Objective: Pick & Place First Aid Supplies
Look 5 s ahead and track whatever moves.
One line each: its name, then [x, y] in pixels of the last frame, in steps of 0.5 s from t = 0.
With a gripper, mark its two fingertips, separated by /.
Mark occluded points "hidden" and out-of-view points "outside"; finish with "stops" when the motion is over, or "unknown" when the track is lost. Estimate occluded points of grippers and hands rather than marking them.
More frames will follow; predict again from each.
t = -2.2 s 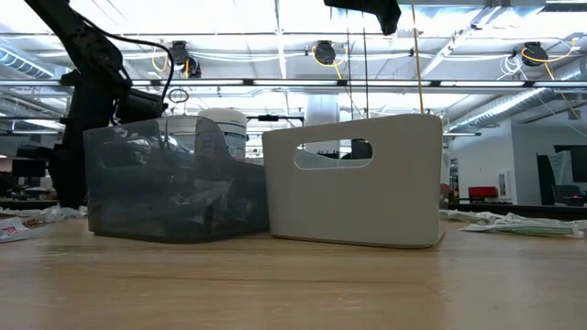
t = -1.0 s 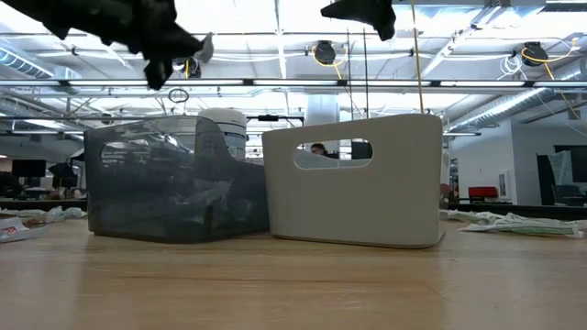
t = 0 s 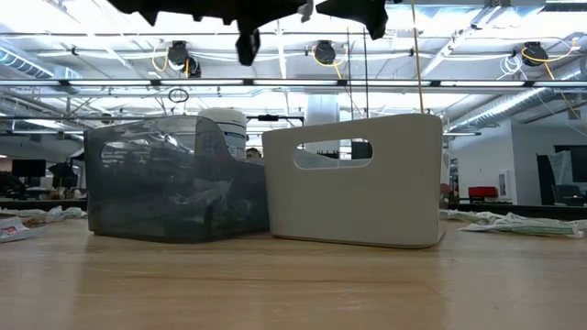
small white first aid packet: [305, 8] [320, 4] [325, 12] [340, 87] [341, 145] hidden hidden hidden hidden hidden hidden
robot's left gripper: [308, 0]/[308, 0] outside [312, 16]/[313, 3] [299, 42]/[301, 14] [294, 40]/[294, 11] [291, 41]/[291, 13] [292, 43]/[292, 15] [285, 35]/[282, 8] [197, 118]/[207, 103] [135, 139]/[147, 131] [149, 173]/[144, 171]
robot's right gripper: outside/[317, 10] outside/[317, 1] [321, 9]/[321, 9] [347, 94]/[347, 94] [340, 139]/[340, 139] [353, 169]/[354, 169] [341, 163]/[350, 167] [295, 94]/[301, 106] [297, 74]/[300, 93] [296, 73]/[298, 91] [293, 68]/[295, 86]

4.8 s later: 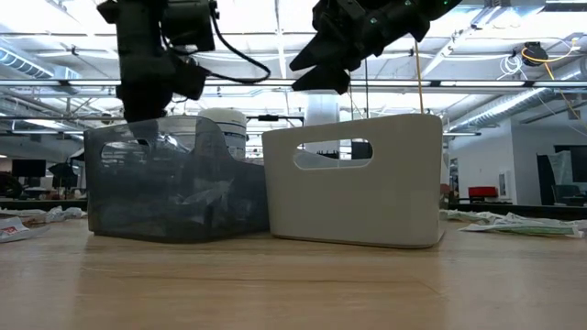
small white first aid packet: hidden hidden hidden hidden hidden [277, 67] [279, 67] [291, 82] [318, 119] hidden hidden
robot's left gripper: [151, 159]/[152, 155] [150, 198]/[140, 198] [143, 219]/[137, 219] [157, 187]/[157, 187] [215, 114]/[215, 114] [268, 79]/[268, 79] [280, 69]/[280, 69] [280, 69]/[281, 66] [266, 86]/[270, 72] [270, 79]/[274, 64] [269, 80]/[273, 65]
robot's right gripper: [293, 69]/[295, 86] [292, 68]/[295, 86] [291, 65]/[293, 83] [287, 60]/[289, 75] [286, 58]/[287, 73] [283, 52]/[285, 69] [283, 54]/[284, 66] [284, 61]/[284, 61] [324, 108]/[324, 108] [342, 160]/[342, 160] [349, 175]/[352, 176]

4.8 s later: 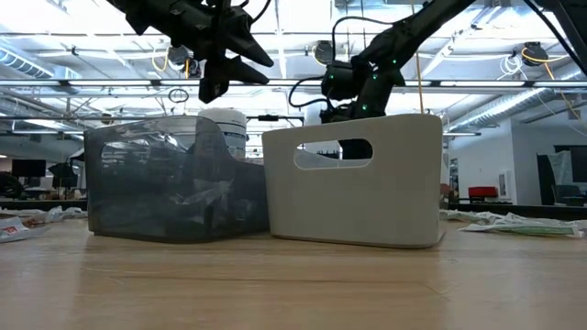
robot's left gripper: [270, 79]/[273, 64] [259, 93]/[263, 78] [165, 151]/[172, 142] [109, 181]/[118, 180] [99, 217]/[107, 221] [106, 221]/[106, 221] [199, 136]/[199, 135] [256, 56]/[256, 55] [284, 42]/[284, 41] [286, 42]/[286, 42] [282, 48]/[284, 35]
robot's right gripper: [347, 174]/[348, 174] [346, 171]/[354, 173] [336, 154]/[345, 157] [336, 153]/[344, 157] [332, 152]/[340, 156] [324, 142]/[329, 145] [320, 117]/[325, 123] [291, 73]/[293, 89] [268, 46]/[271, 63] [272, 56]/[273, 61] [279, 66]/[279, 66]

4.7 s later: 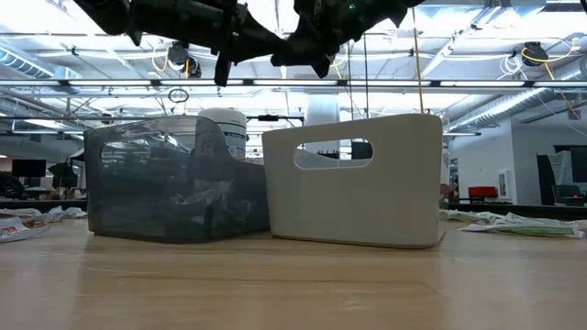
robot's left gripper: [285, 43]/[286, 41] [272, 73]/[277, 55] [261, 92]/[267, 72] [262, 90]/[267, 73] [262, 90]/[267, 73] [231, 127]/[240, 110] [113, 172]/[131, 166] [70, 179]/[89, 180] [61, 215]/[81, 216] [69, 217]/[70, 217] [142, 171]/[142, 171]
robot's right gripper: [274, 61]/[274, 62] [287, 71]/[287, 71] [325, 111]/[325, 111] [343, 149]/[343, 149] [352, 189]/[353, 189] [348, 176]/[356, 175] [347, 176]/[355, 174] [347, 176]/[355, 174] [347, 176]/[355, 174] [346, 176]/[354, 174] [342, 162]/[350, 162]

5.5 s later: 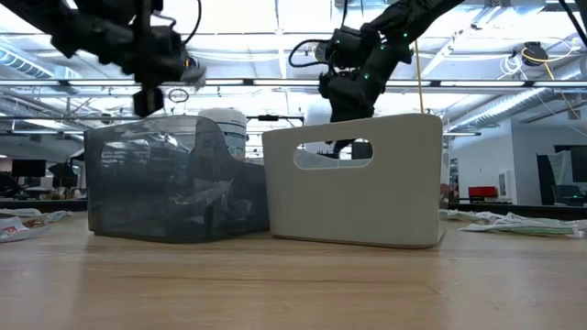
small white first aid packet: [194, 76] [243, 53] [276, 58] [275, 58] [275, 60] [293, 79] [325, 129] hidden hidden hidden hidden
robot's left gripper: [199, 77]/[199, 77] [246, 53]/[246, 53] [278, 58]/[278, 58] [278, 60]/[278, 60] [277, 65]/[277, 58] [271, 96]/[273, 65] [270, 88]/[271, 62] [270, 89]/[271, 60] [264, 105]/[268, 78] [214, 131]/[228, 108] [138, 162]/[156, 149]
robot's right gripper: [330, 141]/[338, 147] [285, 75]/[286, 99] [283, 60]/[280, 86] [284, 58]/[282, 71] [283, 64]/[283, 64] [301, 78]/[301, 78] [335, 129]/[335, 129] [358, 159]/[358, 159] [356, 169]/[358, 169] [353, 168]/[359, 169] [350, 166]/[356, 167]

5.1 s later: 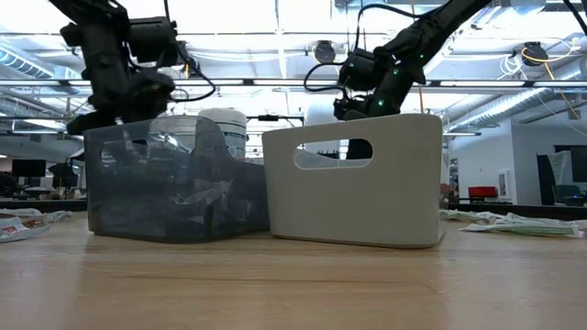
small white first aid packet: hidden hidden hidden hidden hidden hidden [217, 89] [270, 83] [278, 79] [298, 91] [326, 109]
robot's left gripper: [130, 167]/[148, 156] [128, 174]/[144, 172] [117, 218]/[133, 219] [118, 221]/[123, 222] [118, 203]/[118, 203] [162, 144]/[162, 144] [219, 96]/[219, 96] [271, 90]/[271, 90] [279, 82]/[279, 82] [266, 106]/[268, 100] [272, 95]/[275, 84]
robot's right gripper: [348, 165]/[354, 166] [348, 165]/[353, 166] [347, 165]/[352, 165] [327, 152]/[333, 153] [318, 147]/[323, 148] [309, 142]/[314, 144] [282, 94]/[285, 105] [275, 72]/[279, 86] [276, 72]/[277, 79] [292, 77]/[292, 78] [342, 125]/[342, 125]

